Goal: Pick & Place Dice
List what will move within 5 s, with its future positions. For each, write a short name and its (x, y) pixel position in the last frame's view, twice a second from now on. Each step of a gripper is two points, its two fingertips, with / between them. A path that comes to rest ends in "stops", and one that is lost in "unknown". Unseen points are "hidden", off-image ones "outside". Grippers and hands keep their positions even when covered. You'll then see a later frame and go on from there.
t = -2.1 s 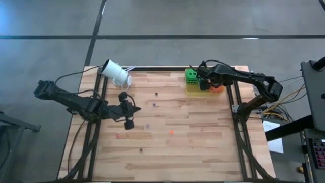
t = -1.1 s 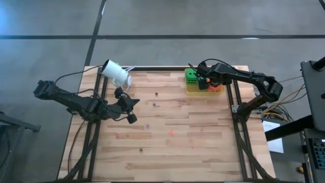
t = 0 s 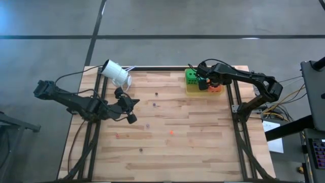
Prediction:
robot's right gripper: (208, 86)/(220, 83) (209, 86)/(221, 83) (209, 86)/(222, 83) (210, 86)/(223, 84) (212, 88)/(224, 85) (212, 87)/(224, 85) (212, 87)/(225, 84) (211, 82)/(223, 80) (209, 89)/(221, 86) (206, 83)/(218, 80) (198, 89)/(209, 81)

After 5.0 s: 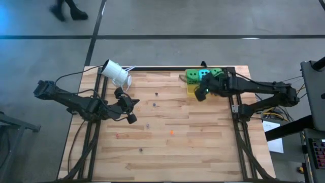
robot's left gripper: (139, 100)/(140, 100) (140, 100)/(140, 100) (139, 99)/(139, 99) (139, 99)/(141, 103) (133, 105)/(136, 108) (136, 106)/(139, 109) (136, 106)/(139, 109) (137, 105)/(139, 109) (136, 106)/(138, 109) (138, 107)/(140, 109) (138, 107)/(140, 109)
robot's right gripper: (198, 89)/(209, 81) (193, 101)/(202, 90) (192, 106)/(200, 94) stops

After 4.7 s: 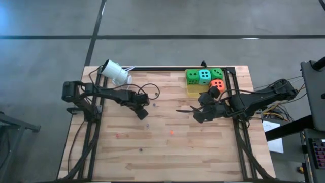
robot's left gripper: (138, 107)/(140, 109) (139, 108)/(140, 109) (148, 105)/(149, 106) (160, 102)/(161, 104) (163, 100)/(164, 102) (172, 103)/(172, 105) (178, 103)/(178, 104) (181, 99)/(182, 100) stops
robot's right gripper: (191, 106)/(199, 94) (191, 106)/(199, 94) (191, 106)/(199, 94) (191, 106)/(199, 94) (194, 102)/(202, 90) (190, 105)/(194, 92) (181, 111)/(185, 97) (180, 112)/(184, 98) stops

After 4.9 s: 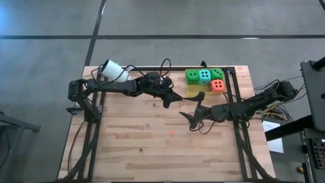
tiny amber die: (182, 99) (182, 100) (182, 102) (183, 99) (183, 96) (184, 94) (184, 96) (185, 99) (185, 102) (185, 104) (185, 105)
robot's left gripper: (182, 98)/(182, 99) (182, 98)/(182, 100) (182, 101)/(182, 102) (182, 101)/(182, 102) (183, 96)/(183, 97) (184, 94)/(184, 95) (184, 95)/(184, 96) (185, 100)/(185, 101) (185, 103)/(185, 104) stops
robot's right gripper: (179, 111)/(183, 99) (180, 110)/(182, 100) (180, 109)/(182, 100) (180, 108)/(182, 100) (187, 111)/(189, 102) (185, 111)/(188, 103) (184, 109)/(187, 100) stops

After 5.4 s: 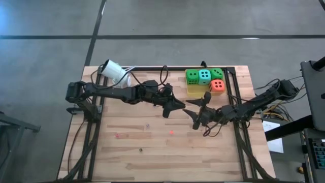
robot's right gripper: (183, 109)/(186, 101) (182, 110)/(185, 102) (181, 111)/(183, 104) (183, 107)/(187, 100) (183, 111)/(186, 103) (183, 112)/(185, 104) (181, 113)/(183, 105) (181, 115)/(182, 106) stops

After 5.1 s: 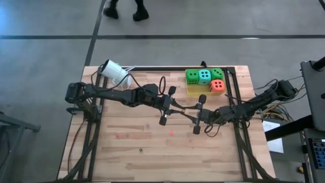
tiny amber die: (184, 110) (184, 110) (184, 110) (183, 110) (184, 110) (183, 111) (183, 111) (183, 110) (185, 106) (184, 102) hidden
robot's left gripper: (185, 110)/(185, 112) (185, 110)/(185, 112) (185, 109)/(184, 113) (186, 108)/(184, 115) (186, 109)/(183, 119) (184, 108)/(181, 119) (182, 107)/(179, 118) (171, 104)/(168, 115) (161, 100)/(160, 110) (157, 97)/(157, 107) (156, 97)/(156, 107)
robot's right gripper: (181, 113)/(182, 108) (181, 112)/(182, 109) (181, 112)/(182, 109) (181, 112)/(182, 108) (181, 112)/(182, 109) (181, 113)/(182, 109) (181, 111)/(182, 110) (183, 110)/(183, 110) (185, 106)/(185, 106) (184, 99)/(184, 98) (183, 90)/(183, 90)

